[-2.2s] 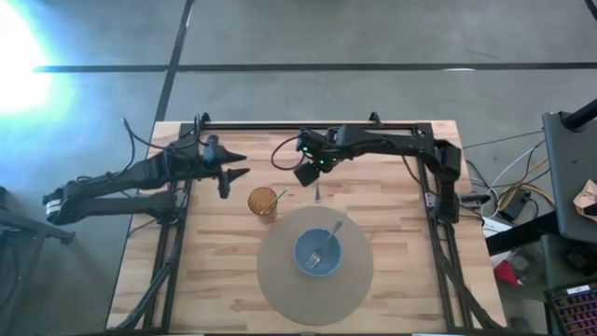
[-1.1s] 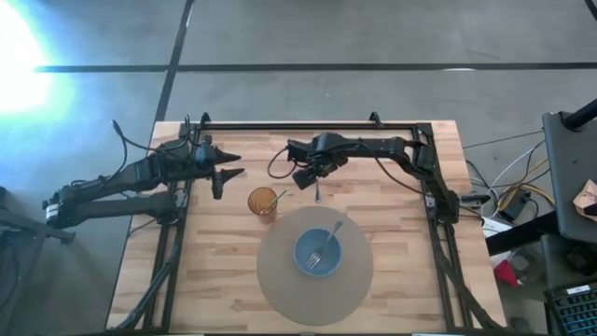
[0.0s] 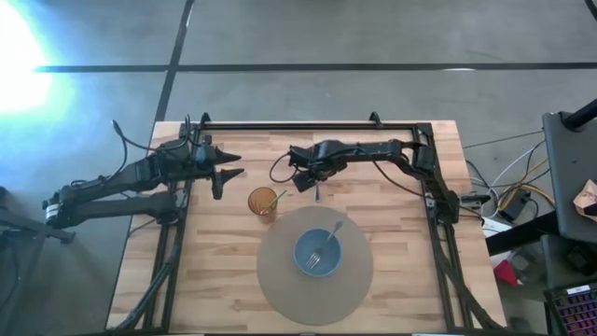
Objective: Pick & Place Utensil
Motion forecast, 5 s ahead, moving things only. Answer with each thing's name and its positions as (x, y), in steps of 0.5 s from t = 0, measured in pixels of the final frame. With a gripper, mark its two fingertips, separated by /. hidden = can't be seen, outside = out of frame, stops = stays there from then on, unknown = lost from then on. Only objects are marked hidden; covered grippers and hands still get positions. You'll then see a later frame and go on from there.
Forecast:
metal spoon: (317, 177) (318, 177) (319, 176) (321, 176) (325, 173) (333, 168) (340, 168) (339, 184) (333, 206) (324, 226) (314, 240)
robot's left gripper: (239, 158)/(243, 169) (239, 158)/(243, 169) (239, 160)/(242, 171) (239, 160)/(242, 171) (238, 162)/(241, 173) (236, 158)/(239, 168) (235, 152)/(237, 162) (246, 165)/(245, 176) (253, 185)/(250, 196) (262, 218)/(258, 229) (271, 231)/(269, 241)
robot's right gripper: (313, 181)/(321, 176) (316, 183)/(324, 179) (320, 181)/(325, 178) (324, 180)/(325, 180) (326, 178)/(327, 177) (334, 174)/(334, 174) (342, 170)/(342, 170) (340, 189)/(340, 188) (336, 211)/(336, 211) (328, 237)/(328, 237) (316, 242)/(315, 241)

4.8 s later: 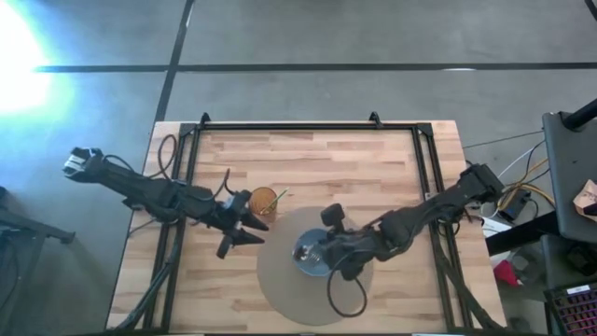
metal spoon: (318, 238) (308, 243) (298, 245) (291, 239) (290, 233) (291, 233) (291, 234) (291, 234) (292, 231) stops
robot's left gripper: (267, 229)/(264, 240) (276, 235)/(275, 245) (279, 234)/(279, 243) (280, 235)/(281, 244) (280, 240)/(281, 250) (280, 243)/(280, 244) (281, 241)/(281, 242) (281, 241)/(281, 241) (283, 237)/(283, 237) (283, 236)/(283, 237) (281, 231)/(281, 231)
robot's right gripper: (321, 242)/(321, 241) (311, 243)/(311, 242) (299, 241)/(299, 241) (294, 236)/(294, 236) (293, 228)/(293, 228) (293, 228)/(293, 228) (293, 229)/(292, 228) (296, 229)/(292, 226) (309, 223)/(307, 218) (311, 225)/(307, 216) (318, 220)/(315, 208)

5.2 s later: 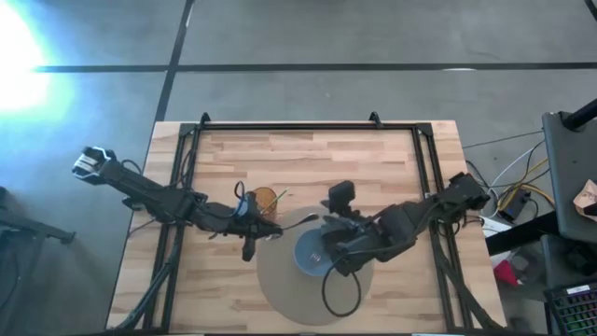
metal spoon: (292, 226) (291, 226) (289, 229) (289, 236) (294, 242) (299, 243) (300, 243) (301, 243) (305, 245) (312, 239) (321, 230)
robot's left gripper: (280, 229)/(280, 229) (281, 227)/(281, 227) (282, 229)/(282, 229) (286, 238)/(286, 238) (292, 242)/(292, 242) (295, 244)/(295, 244) (295, 244)/(295, 245) (295, 243)/(295, 244) (295, 241)/(295, 249) (292, 235)/(291, 250) (283, 230)/(282, 245)
robot's right gripper: (325, 215)/(323, 202) (343, 214)/(344, 199) (353, 224)/(353, 211) (334, 248)/(335, 233) (318, 251)/(319, 235) (299, 252)/(302, 237) (298, 245)/(299, 242) (299, 244)/(299, 244) (299, 245)/(299, 244) (308, 239)/(308, 239) (316, 231)/(316, 231)

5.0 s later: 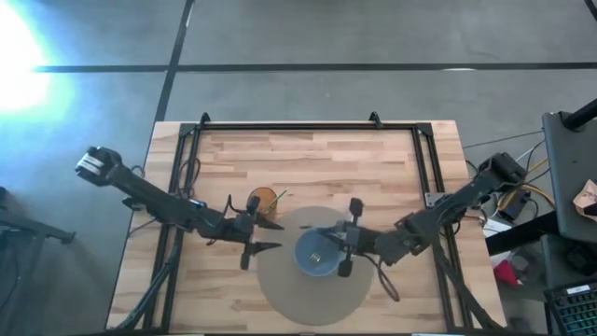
metal spoon: (321, 230) (326, 207) (322, 208) (317, 218) (311, 226) (310, 230) (310, 232) (312, 236) stops
robot's left gripper: (283, 230)/(282, 245) (273, 224)/(271, 239) stops
robot's right gripper: (316, 231)/(316, 231) (328, 196)/(328, 196) (322, 196)/(322, 196) (312, 210)/(312, 210) (302, 217)/(302, 217) (304, 225)/(304, 225) (304, 227)/(304, 227) (305, 233)/(305, 233) (304, 229)/(304, 229) stops

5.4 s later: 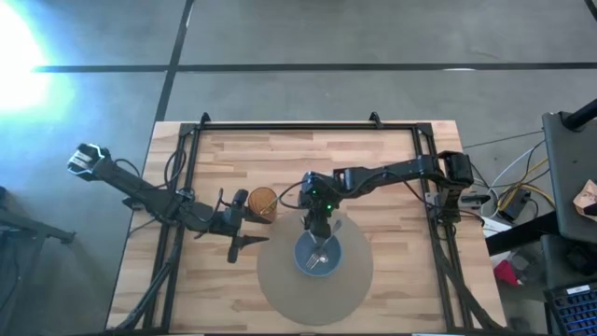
robot's left gripper: (270, 224)/(269, 238) (270, 224)/(268, 238) (270, 224)/(268, 238) (257, 215)/(255, 230) (234, 206)/(233, 212) (221, 196)/(221, 196) (222, 201)/(222, 201) (223, 212)/(223, 212) (227, 224)/(227, 224) (229, 226)/(229, 226) (232, 213)/(232, 213)
robot's right gripper: (305, 230)/(305, 225) (306, 230)/(306, 224) (308, 226)/(308, 221) (314, 219)/(313, 213) (342, 217)/(341, 212) (363, 205)/(363, 202) (372, 193)/(372, 190) (367, 188)/(367, 185) (367, 195)/(367, 193) (373, 199)/(372, 197) (375, 201)/(375, 199)

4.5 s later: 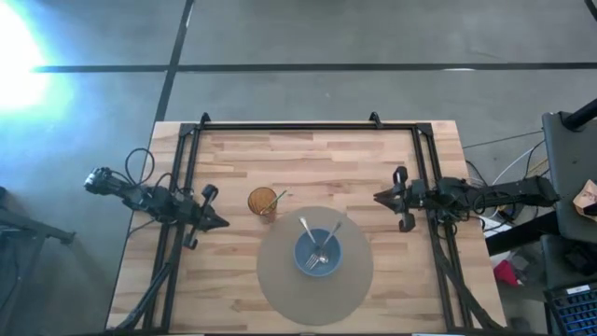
robot's left gripper: (229, 226)/(229, 226) (232, 213)/(232, 213) stops

